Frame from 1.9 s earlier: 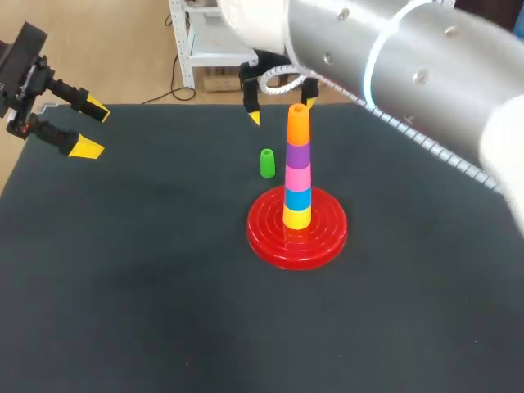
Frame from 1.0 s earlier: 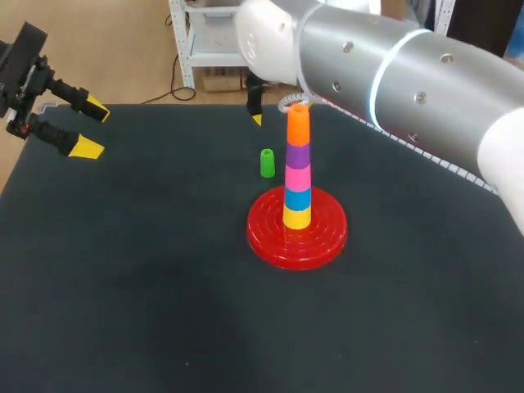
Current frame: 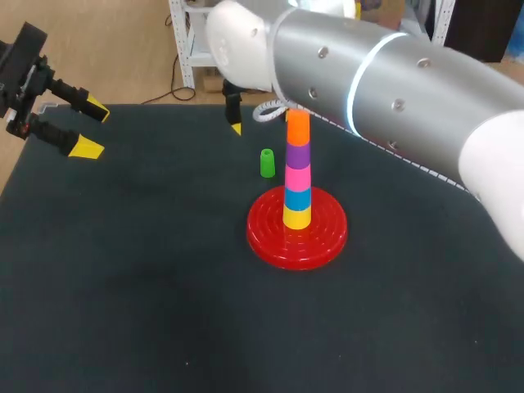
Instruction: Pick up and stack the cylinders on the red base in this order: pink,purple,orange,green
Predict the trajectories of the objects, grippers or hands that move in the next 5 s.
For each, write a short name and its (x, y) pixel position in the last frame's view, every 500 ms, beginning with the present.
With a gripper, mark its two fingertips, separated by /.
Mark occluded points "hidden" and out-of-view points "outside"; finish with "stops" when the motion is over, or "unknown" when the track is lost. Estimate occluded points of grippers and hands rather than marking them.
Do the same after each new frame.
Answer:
robot's right gripper: (242, 131)/(283, 119) (243, 139)/(284, 128) (244, 140)/(286, 128) (244, 140)/(286, 128) (244, 140)/(286, 128) (242, 127)/(281, 116) (239, 128)/(279, 117) (241, 147)/(280, 134) (244, 158)/(283, 144) (247, 163)/(284, 149) (257, 160)/(274, 154)

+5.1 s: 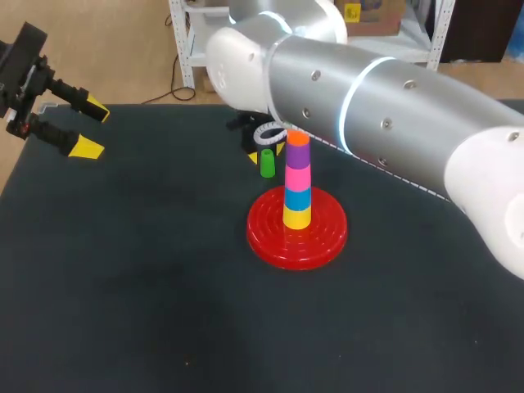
green cylinder: (268, 163) (268, 163) (267, 164) (265, 133) (263, 103) (272, 76) (285, 57) (304, 69) (307, 66) (306, 67) (301, 72)
robot's right gripper: (257, 161)/(274, 154) (257, 159)/(274, 153) (260, 158)/(271, 153) (255, 132)/(266, 128) (253, 93)/(264, 89) (262, 69)/(274, 63) (278, 43)/(289, 37) (297, 57)/(307, 50) (297, 57)/(307, 50) (297, 57)/(307, 50) (290, 60)/(301, 53)

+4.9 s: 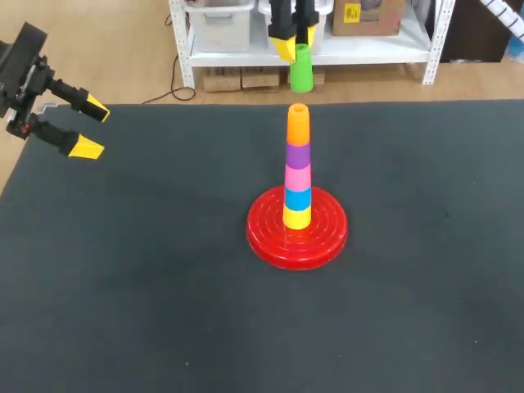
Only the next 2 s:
green cylinder: (301, 69) (302, 84) (300, 87) (299, 89) (297, 91)
robot's right gripper: (292, 59)/(303, 52) (293, 75)/(304, 69) (295, 83)/(306, 77) (287, 84)/(298, 77) (289, 83)/(300, 76)

